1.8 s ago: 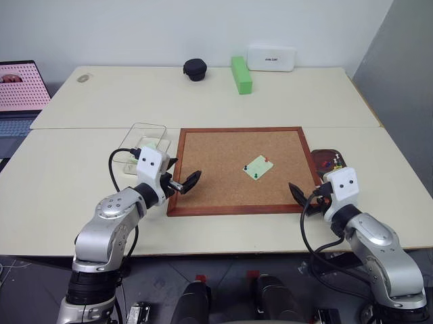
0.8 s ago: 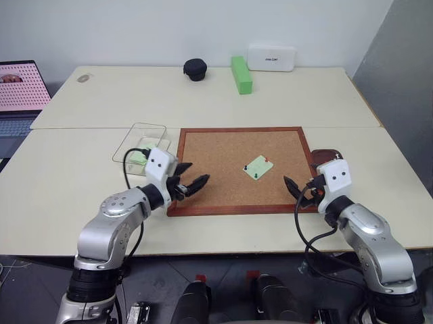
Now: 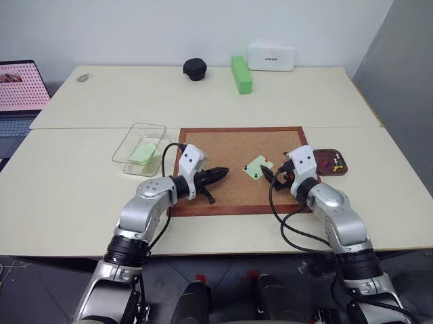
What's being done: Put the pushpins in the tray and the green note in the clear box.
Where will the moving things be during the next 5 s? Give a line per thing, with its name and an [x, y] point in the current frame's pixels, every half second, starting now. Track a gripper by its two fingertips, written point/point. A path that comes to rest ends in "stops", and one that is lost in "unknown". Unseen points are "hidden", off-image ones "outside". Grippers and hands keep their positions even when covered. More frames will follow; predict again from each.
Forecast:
left gripper: [228, 169]/[229, 171] [232, 178]/[232, 180] [233, 180]/[233, 182] stops
right gripper: [260, 165]/[284, 153] [255, 162]/[277, 153] [258, 160]/[271, 154] [261, 158]/[266, 155] [264, 156]/[266, 155] [273, 147]/[275, 146] [297, 150]/[299, 149] [320, 152]/[322, 151] [326, 154]/[336, 150] [319, 157]/[347, 146] [293, 162]/[319, 149]

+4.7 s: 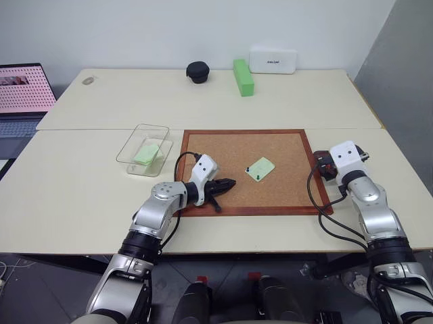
right gripper: [317, 157]/[350, 145] [277, 165]/[299, 152] [243, 183]/[260, 168] [248, 179]/[260, 169] [251, 176]/[256, 171] [265, 168]/[266, 166] [296, 150]/[298, 149] [320, 145]/[323, 143] [321, 152]/[332, 147] [319, 157]/[342, 141] [323, 157]/[340, 146]

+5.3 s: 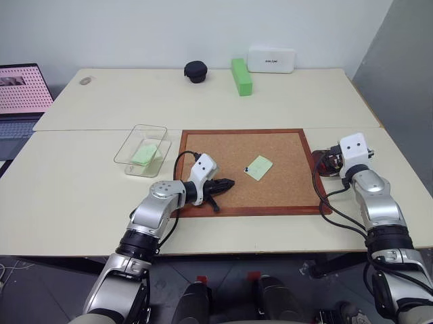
left gripper: [234, 181]/[234, 183] [234, 181]/[234, 183] [234, 181]/[234, 183] [234, 181]/[234, 183] [233, 181]/[233, 183] [232, 181]/[232, 183] [232, 181]/[232, 183] [230, 170]/[230, 172] [228, 157]/[227, 159] [233, 150]/[230, 154] [234, 148]/[230, 153]
right gripper: [326, 157]/[336, 152] [321, 156]/[337, 148] [310, 153]/[333, 143] [273, 164]/[293, 151] [235, 175]/[253, 159] [237, 170]/[245, 162] [239, 168]/[241, 165] [243, 166]/[244, 164] [247, 165]/[248, 161] [248, 163]/[248, 160] [249, 152]/[251, 149]

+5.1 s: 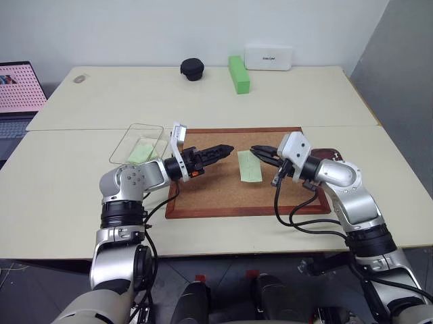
green paper note: [250, 166] [246, 155] [248, 151] [249, 152] [247, 153] [248, 157] [261, 164] [275, 171] [278, 171] [245, 149] [213, 128]
left gripper: [234, 147]/[230, 153] [246, 146]/[242, 153] [249, 148]/[246, 153] [247, 150]/[245, 152] [244, 151]/[243, 152] [246, 155]/[245, 156] [258, 161]/[258, 163] [274, 168]/[273, 169] [277, 168]/[277, 169] [244, 146]/[245, 147] [211, 124]/[212, 126]
right gripper: [250, 150]/[251, 147] [249, 137]/[251, 134] [249, 132]/[250, 129] [249, 131]/[250, 129] [248, 130]/[250, 127] [280, 126]/[282, 124] [301, 135]/[303, 132] [317, 146]/[320, 144] [319, 154]/[330, 147] [296, 154]/[312, 140] [273, 154]/[293, 134]

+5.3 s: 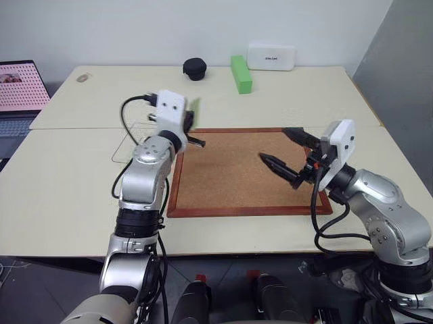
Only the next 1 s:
green paper note: [194, 115] [134, 123] [141, 146]
left gripper: [191, 111]/[193, 113] [130, 119]/[132, 119] [122, 134]/[150, 131]
right gripper: [259, 154]/[282, 130] [244, 159]/[265, 131] [246, 162]/[267, 134]

